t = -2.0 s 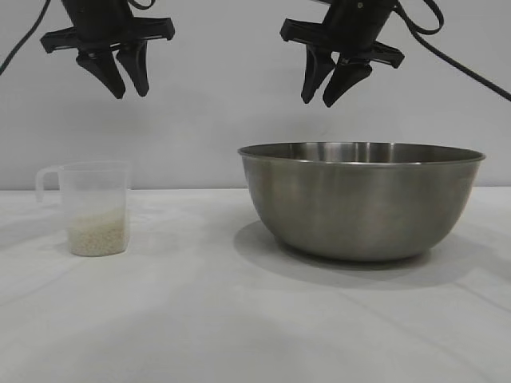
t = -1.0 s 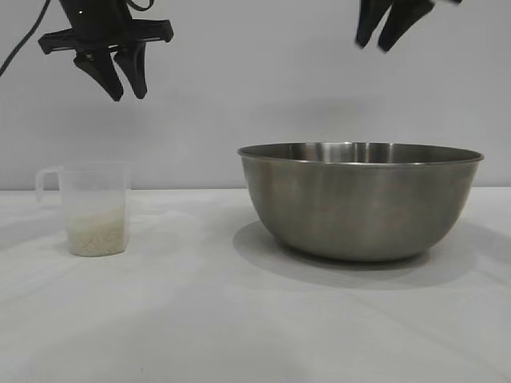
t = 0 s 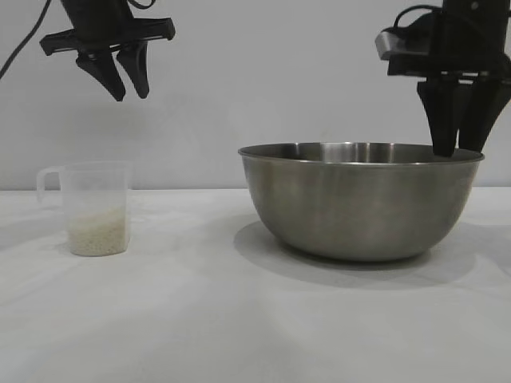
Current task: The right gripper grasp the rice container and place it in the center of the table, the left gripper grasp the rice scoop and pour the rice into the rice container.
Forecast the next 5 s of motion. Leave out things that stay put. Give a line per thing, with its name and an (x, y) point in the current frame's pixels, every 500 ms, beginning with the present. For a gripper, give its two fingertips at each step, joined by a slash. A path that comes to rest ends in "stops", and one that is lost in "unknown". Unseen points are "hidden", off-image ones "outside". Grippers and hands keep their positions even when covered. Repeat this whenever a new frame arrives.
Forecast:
stainless steel bowl: (362, 200) (348, 206) (273, 222) (267, 223) stops
left gripper: (120, 101)/(144, 98) (120, 101)/(144, 98) (120, 101)/(144, 98) (119, 101)/(143, 98) (118, 101)/(142, 98) (116, 99)/(139, 97) (109, 90)/(133, 89) (99, 70)/(124, 69) (110, 2)/(136, 1) outside outside
right gripper: (443, 156)/(469, 159) (431, 179)/(442, 181) (366, 191)/(376, 192) (343, 150)/(384, 152) (384, 102)/(438, 117) outside outside outside outside outside outside

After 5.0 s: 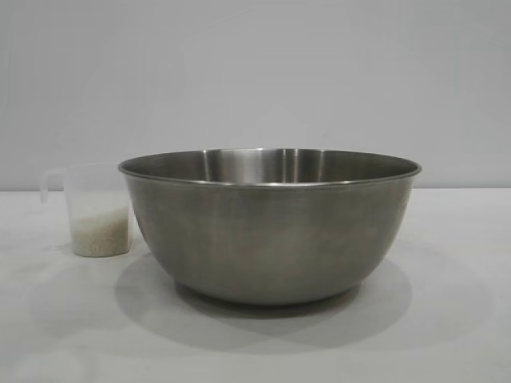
clear plastic measuring cup: (93, 208) (93, 208) (93, 208) (93, 208) (93, 208) (95, 209) (99, 201) (121, 145) (181, 86) (206, 74) (209, 81)
left gripper: outside (19, 199)/(1, 161) (13, 218)/(7, 185) (38, 208)/(40, 184) (60, 213)/(67, 193) (66, 208)/(81, 193) (74, 191)/(91, 181) (111, 123)/(123, 119) (193, 44)/(197, 34) (236, 28)/(238, 14) (243, 37)/(247, 23)

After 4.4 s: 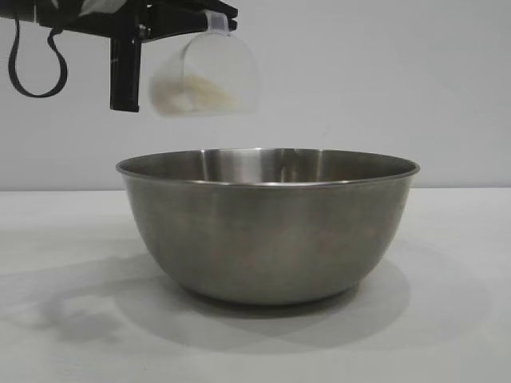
clear plastic measuring cup: (206, 73) (208, 80) (211, 87) (216, 83) (238, 43) (140, 76) (84, 162) (69, 212) (74, 214) stops
left gripper: (235, 26)/(236, 13) (242, 35)/(246, 21) (249, 44)/(255, 30) (257, 37)/(264, 22) outside (110, 53)/(124, 43) (65, 141)/(79, 135) (48, 182)/(63, 176) outside outside outside

